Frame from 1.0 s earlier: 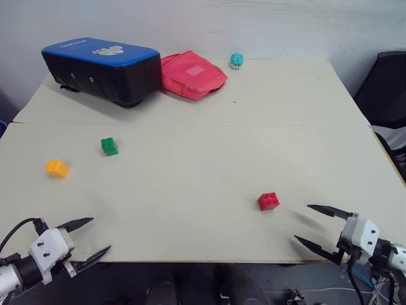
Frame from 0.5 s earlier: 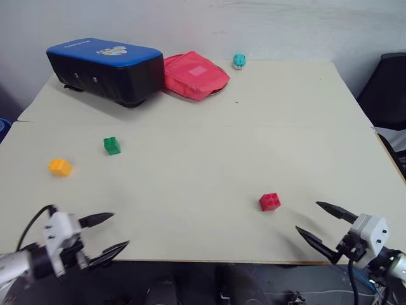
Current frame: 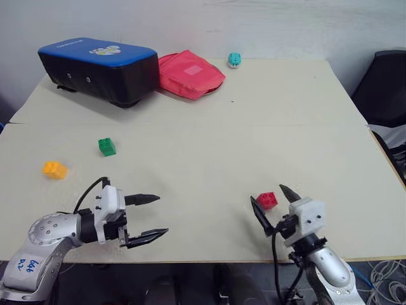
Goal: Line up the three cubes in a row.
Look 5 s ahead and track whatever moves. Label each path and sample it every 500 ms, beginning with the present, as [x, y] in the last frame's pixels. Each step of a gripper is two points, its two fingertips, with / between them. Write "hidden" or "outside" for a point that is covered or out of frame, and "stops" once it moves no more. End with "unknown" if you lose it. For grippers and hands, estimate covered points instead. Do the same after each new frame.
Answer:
red toy brick: [267, 201] [252, 192] [232, 182] [218, 198] [218, 198] [219, 198] [221, 198] stops
green toy brick: [107, 147] [108, 147] [109, 146] [109, 146] [107, 147] [110, 146] [115, 145] hidden hidden [133, 126] [166, 197]
yellow toy brick: [55, 170] [56, 169] [57, 168] [57, 168] [54, 170] [58, 168] [62, 165] [61, 166] [61, 166] [61, 166] [66, 163]
left gripper: [160, 198]/[169, 229] [159, 197]/[166, 229] [155, 193]/[163, 225] [153, 208]/[164, 238] [145, 207]/[156, 238] [62, 204]/[94, 212] [60, 160]/[93, 155] [98, 129]/[125, 128] [111, 132]/[126, 132] [126, 118]/[143, 117] [180, 193]/[177, 207]
right gripper: [279, 184]/[251, 196] [254, 179]/[238, 191] [222, 173]/[221, 188] [207, 191]/[209, 205] [209, 180]/[211, 208] [244, 162]/[239, 194] [265, 159]/[255, 188] [256, 149]/[244, 180] [256, 151]/[242, 180] [260, 150]/[244, 179] [285, 172]/[274, 203]

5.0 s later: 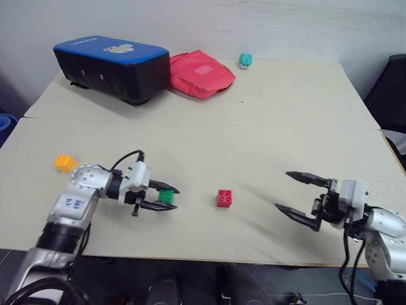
green toy brick: [166, 197] [176, 193] [177, 192] [174, 193] [180, 191] [173, 194] [177, 193] stops
yellow toy brick: [66, 163] [62, 165] [62, 165] [56, 169] [64, 163] [53, 170] [60, 166] [124, 184] [140, 188] [144, 190] [140, 192]
left gripper: [180, 193]/[177, 207] [190, 188]/[186, 204] [167, 180]/[171, 200] [105, 166]/[124, 190] [0, 222]/[19, 219] [37, 173]/[64, 172] [51, 164]/[69, 164] [128, 176]/[128, 191] [143, 180]/[143, 196] [147, 182]/[147, 197] [138, 180]/[134, 206]
right gripper: [285, 172]/[274, 203] [288, 177]/[277, 209] [281, 173]/[270, 205] [265, 163]/[255, 196] [244, 159]/[236, 196] [240, 166]/[232, 202] [247, 178]/[239, 212] [261, 185]/[255, 220] [272, 193]/[265, 229] [279, 194]/[270, 230] [277, 190]/[268, 226]

